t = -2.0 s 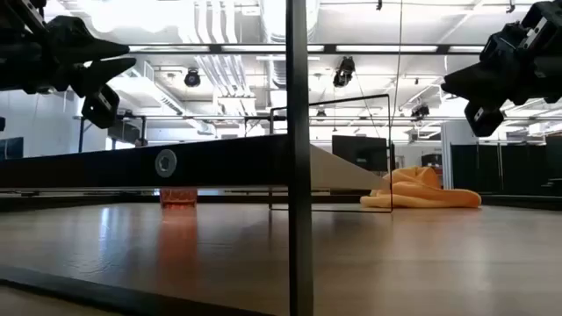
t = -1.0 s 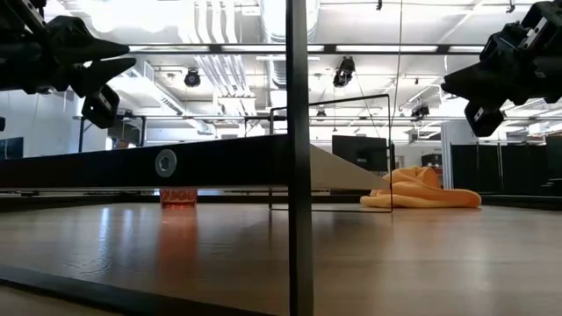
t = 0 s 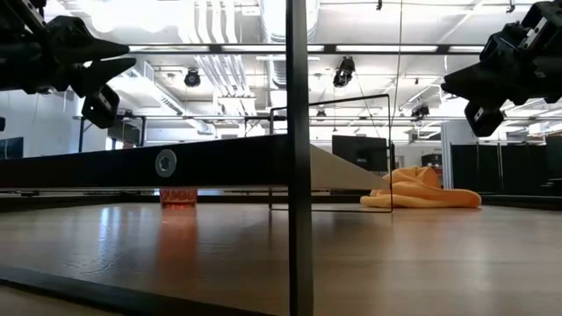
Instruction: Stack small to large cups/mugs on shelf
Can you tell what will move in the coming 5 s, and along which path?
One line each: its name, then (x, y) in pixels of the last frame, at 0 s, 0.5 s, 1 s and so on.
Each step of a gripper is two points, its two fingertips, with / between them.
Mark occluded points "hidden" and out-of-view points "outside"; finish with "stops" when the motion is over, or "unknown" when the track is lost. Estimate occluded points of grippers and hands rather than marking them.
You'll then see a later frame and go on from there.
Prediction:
robot's left gripper: (136, 68)/(132, 60) (136, 68)/(132, 60) (136, 62)/(132, 54) (135, 11)/(130, 3) outside outside outside outside outside stops
robot's right gripper: (444, 84)/(442, 88) (444, 83)/(442, 88) (438, 84)/(437, 88) (446, 20)/(443, 25) outside outside outside outside/(472, 11) outside outside outside

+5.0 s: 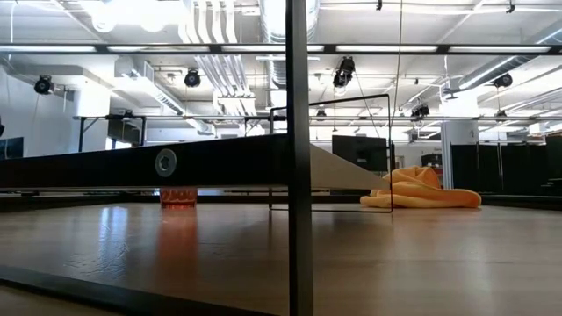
pink plastic cup: hidden hidden hidden hidden hidden hidden (376, 73) (340, 103) (335, 113) (336, 119) (332, 126)
robot's right gripper: outside outside outside outside outside outside (379, 57)/(379, 57) (348, 96)/(348, 96) (346, 99)/(347, 99) (347, 103)/(347, 103) (341, 101)/(341, 103)

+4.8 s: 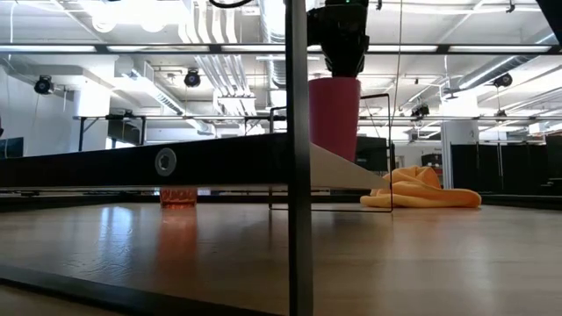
orange faceted translucent glass: (178, 176) (178, 176) (178, 176) (178, 176) (178, 176) (178, 176) (178, 176) (169, 175) (156, 176) stops
robot's left gripper: outside outside (181, 37)/(184, 32) (185, 100)/(189, 99) (195, 127)/(198, 126) (193, 130)/(196, 129) (192, 141)/(195, 141) (192, 148)/(193, 148) (176, 138)/(176, 138) (165, 141)/(168, 141) (164, 150)/(168, 152)
robot's right gripper: (341, 102)/(341, 103) (329, 89)/(330, 92) (316, 19)/(318, 24) (327, 5)/(329, 10) (331, 7)/(333, 12) stops

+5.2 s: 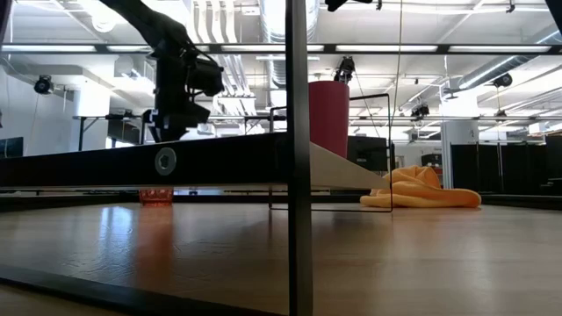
orange faceted translucent glass: (155, 176) (148, 147) (185, 112) (223, 76) (247, 95) (277, 102) (284, 107) stops
robot's left gripper: (165, 157)/(169, 158) (154, 136)/(154, 136) (165, 10)/(165, 10) (228, 18)/(228, 18) (252, 65)/(252, 65) (284, 59)/(284, 57) (285, 58)/(288, 47) outside outside outside outside

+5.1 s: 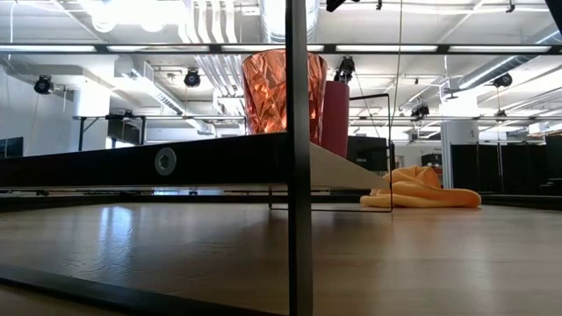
large red mug: hidden hidden hidden hidden hidden hidden (156, 42) (185, 53) (184, 63) (162, 73) (186, 75)

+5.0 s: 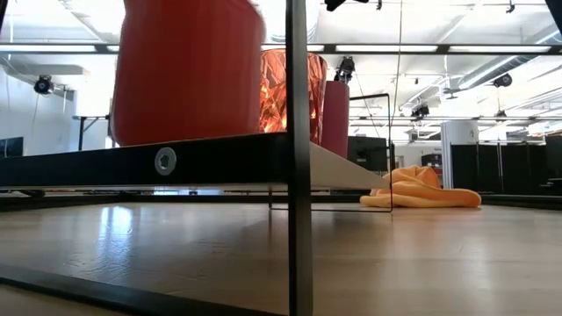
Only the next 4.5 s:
large red mug: (186, 75) (175, 73) (179, 73) stops
robot's left gripper: outside outside outside outside outside outside outside outside (129, 27)/(125, 18) (137, 41)/(133, 32)
robot's right gripper: (331, 6)/(332, 11) (331, 7)/(332, 11) outside outside outside outside outside outside (446, 16)/(440, 24) (455, 24)/(449, 32)

